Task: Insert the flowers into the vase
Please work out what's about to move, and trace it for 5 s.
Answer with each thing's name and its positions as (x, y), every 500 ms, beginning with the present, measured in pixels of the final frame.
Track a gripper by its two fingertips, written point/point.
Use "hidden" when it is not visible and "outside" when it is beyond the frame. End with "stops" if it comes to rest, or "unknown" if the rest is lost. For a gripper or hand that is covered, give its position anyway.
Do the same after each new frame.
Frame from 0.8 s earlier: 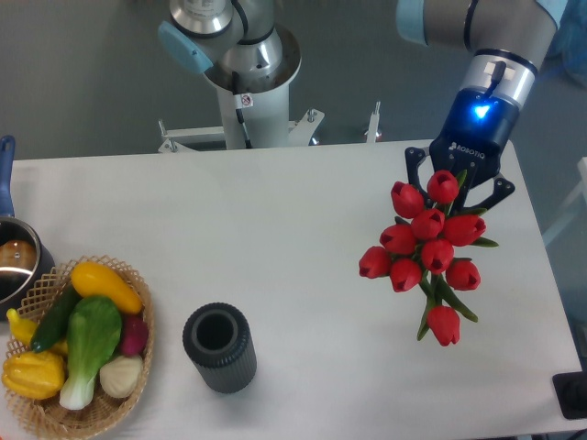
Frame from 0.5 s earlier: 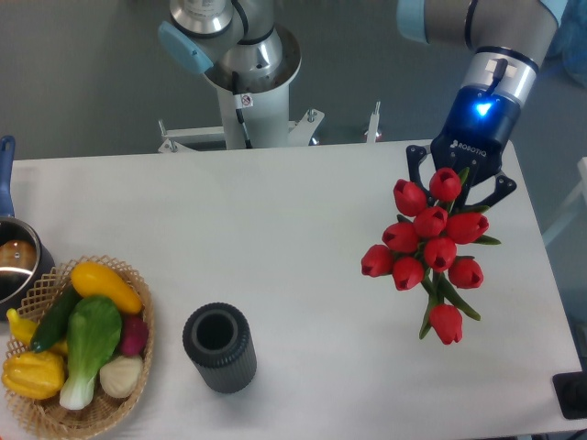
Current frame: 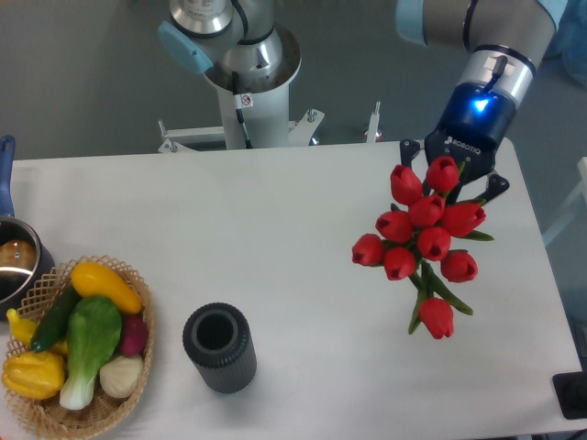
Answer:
red tulip bouquet: (423, 243) (375, 232) (305, 236) (243, 233) (217, 213) (219, 217) (216, 234) (213, 247) (214, 262) (215, 276) (216, 288)
gripper: (431, 240)/(410, 230) (379, 238)/(359, 224) (318, 257)/(301, 243) (267, 263)/(253, 248) (229, 246)/(217, 229) (230, 256)/(218, 239) (224, 269)/(213, 252) (217, 276)/(206, 258) (215, 286)/(205, 268) (218, 300)/(208, 282) (220, 309)/(210, 292)

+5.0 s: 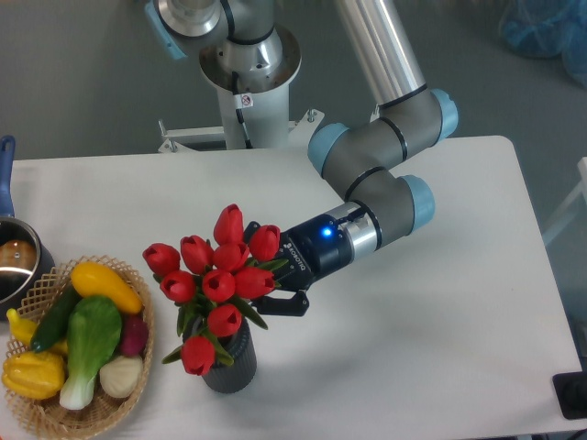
red tulip bouquet: (216, 288) (215, 295) (213, 301) (212, 307) (214, 311) (212, 317) (211, 323) (205, 325) (199, 326) stops
gripper: (220, 309)/(210, 292) (219, 312)/(209, 296) (217, 322)/(207, 307) (216, 327)/(207, 312) (219, 330)/(209, 313) (222, 334)/(210, 314) (229, 340)/(211, 311) (235, 343)/(211, 306) (264, 346)/(230, 298) (330, 331)/(287, 287) (414, 295)/(363, 263)

